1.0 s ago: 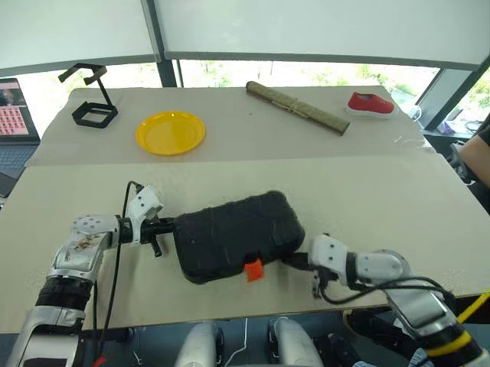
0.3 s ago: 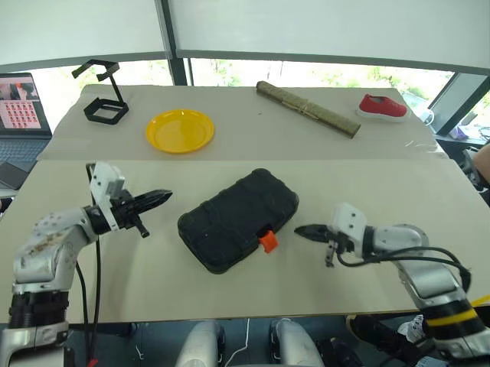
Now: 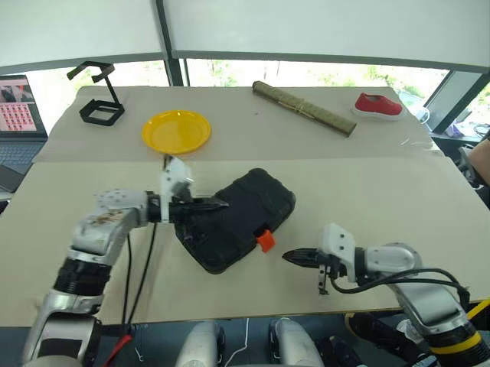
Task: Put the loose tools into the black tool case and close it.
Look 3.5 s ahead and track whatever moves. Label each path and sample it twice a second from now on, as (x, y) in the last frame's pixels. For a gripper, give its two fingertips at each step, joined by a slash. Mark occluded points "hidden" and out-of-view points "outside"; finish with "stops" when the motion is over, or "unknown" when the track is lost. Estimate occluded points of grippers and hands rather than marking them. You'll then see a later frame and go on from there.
black tool case with orange latch: (235, 220) (237, 220) (232, 219) (231, 219) (230, 222) (224, 222) (220, 222) (219, 222)
left gripper: (228, 203)/(227, 206) (238, 207)/(237, 210) (237, 207)/(236, 210) (236, 208)/(235, 211) (235, 209)/(234, 213) (230, 210)/(230, 213) (226, 209)/(227, 214) (210, 206)/(217, 221)
right gripper: (283, 255)/(283, 258) (270, 248)/(270, 250) (262, 241)/(262, 243) (264, 241)/(264, 243) (261, 239)/(261, 241) (253, 238)/(253, 240) (252, 237)/(252, 241) (267, 232)/(263, 246)

